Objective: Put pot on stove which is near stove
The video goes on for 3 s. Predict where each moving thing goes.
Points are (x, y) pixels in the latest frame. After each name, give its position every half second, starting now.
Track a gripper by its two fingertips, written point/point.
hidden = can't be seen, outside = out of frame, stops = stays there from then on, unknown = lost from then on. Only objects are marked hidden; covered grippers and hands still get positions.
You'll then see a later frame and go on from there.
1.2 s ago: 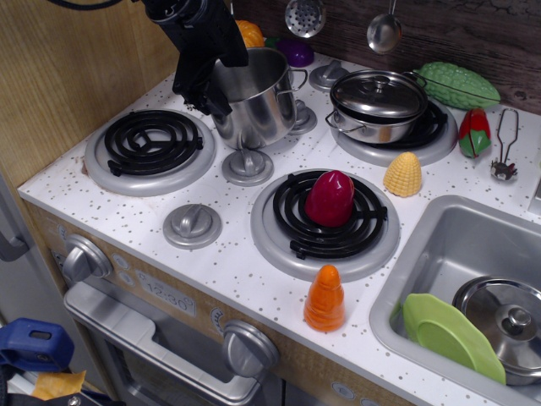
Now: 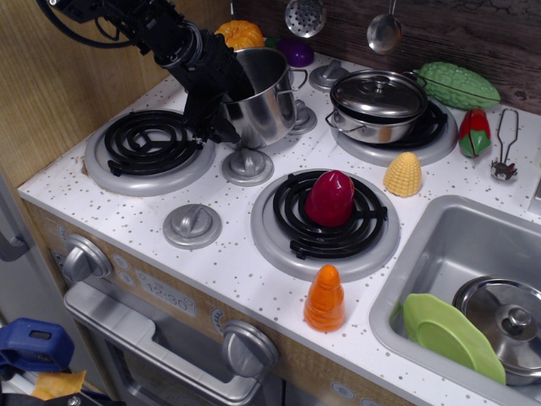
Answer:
tall open steel pot: (253, 98) (252, 91) (238, 76) (211, 74) (177, 83) (158, 93) (152, 106)
black robot gripper: (232, 140)/(248, 96) (237, 129)/(243, 112) (225, 115)/(229, 104) (198, 114)/(202, 103) (164, 122)/(168, 110) (144, 128)/(150, 113) (135, 134)/(142, 113)

